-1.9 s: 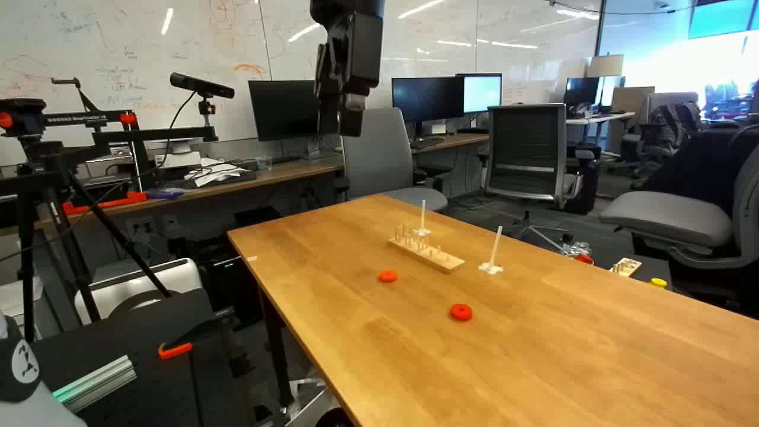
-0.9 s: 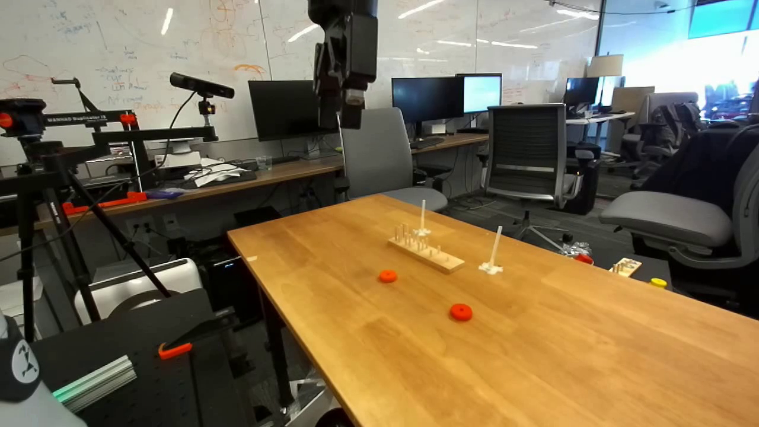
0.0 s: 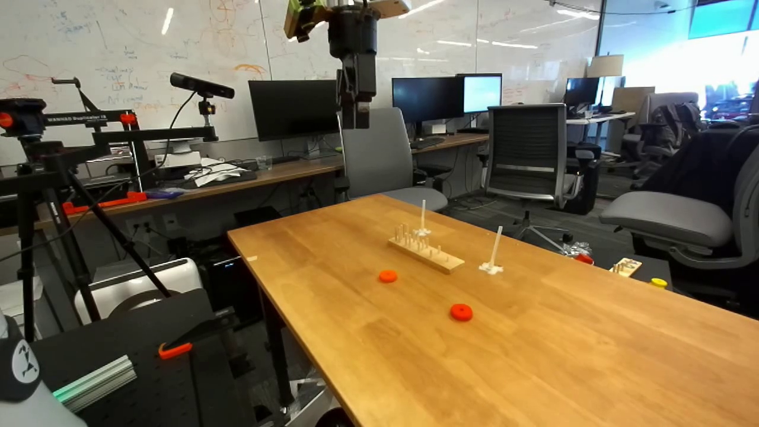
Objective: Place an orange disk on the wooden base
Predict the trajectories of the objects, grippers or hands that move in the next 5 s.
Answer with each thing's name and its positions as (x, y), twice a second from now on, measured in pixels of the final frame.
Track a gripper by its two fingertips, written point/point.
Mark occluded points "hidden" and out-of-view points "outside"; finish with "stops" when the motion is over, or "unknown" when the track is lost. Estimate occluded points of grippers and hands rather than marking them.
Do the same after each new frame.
gripper: (363, 128)/(350, 129) (377, 146)/(360, 148) (390, 180)/(376, 175) (397, 203)/(389, 191) (394, 215)/(386, 202) (398, 242)/(391, 227) (394, 265)/(389, 248) (396, 277)/(392, 258) (387, 281)/(383, 262) stops

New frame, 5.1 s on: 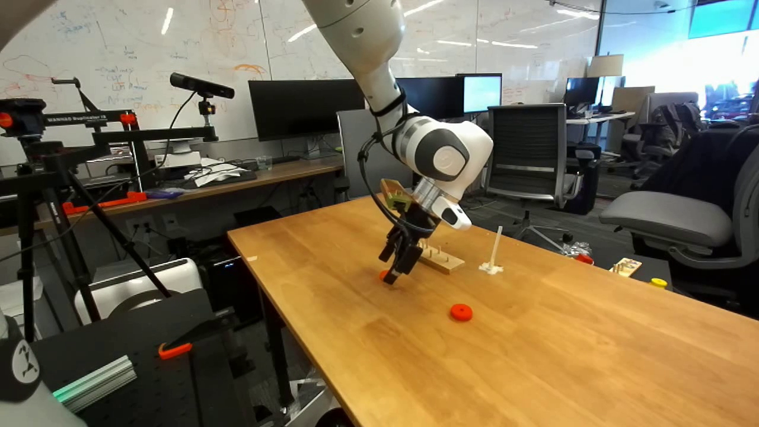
small orange disk: (388, 276) (388, 276) (388, 276) (388, 276) (390, 273) (396, 261) (403, 242) (410, 226) (415, 220) (420, 225) (423, 230)
gripper: (387, 283)/(382, 262) (391, 284)/(386, 263) (390, 288)/(385, 267) (387, 284)/(384, 272) (389, 281)/(387, 272) (396, 269)/(393, 260) (402, 250)/(400, 240) (410, 230)/(409, 222) (414, 225)/(413, 217) (419, 229)/(419, 222) (423, 235)/(423, 229)

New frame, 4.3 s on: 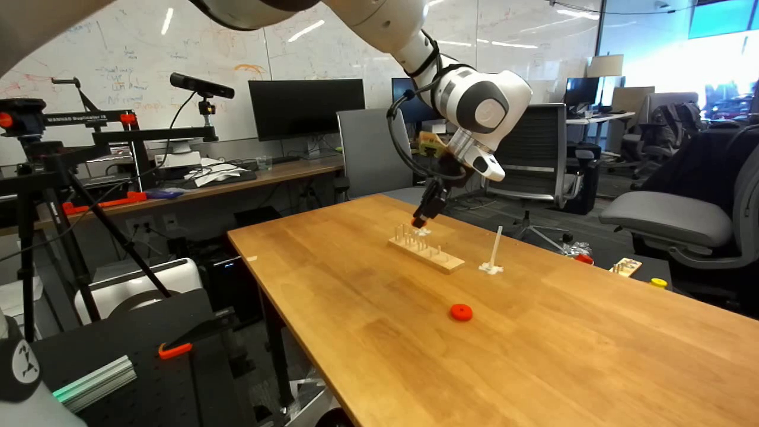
small orange disk: (419, 223) (422, 228) (425, 233) (428, 238) (429, 243) (429, 245) stops
gripper: (417, 228)/(417, 221) (422, 233)/(422, 226) (425, 239)/(425, 233) (426, 244)/(427, 237) (427, 249)/(428, 242) stops

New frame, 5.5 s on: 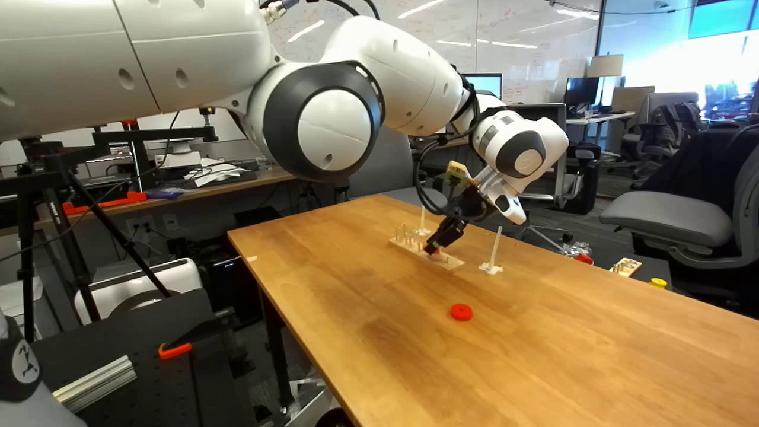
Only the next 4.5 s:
gripper: (428, 254)/(430, 247) (428, 257)/(430, 250) (428, 257)/(430, 248) (438, 240)/(440, 227) (448, 216)/(447, 205) (458, 191)/(453, 181) (462, 179)/(453, 180) (469, 164)/(456, 181) (460, 165)/(440, 180) (451, 171)/(425, 180)

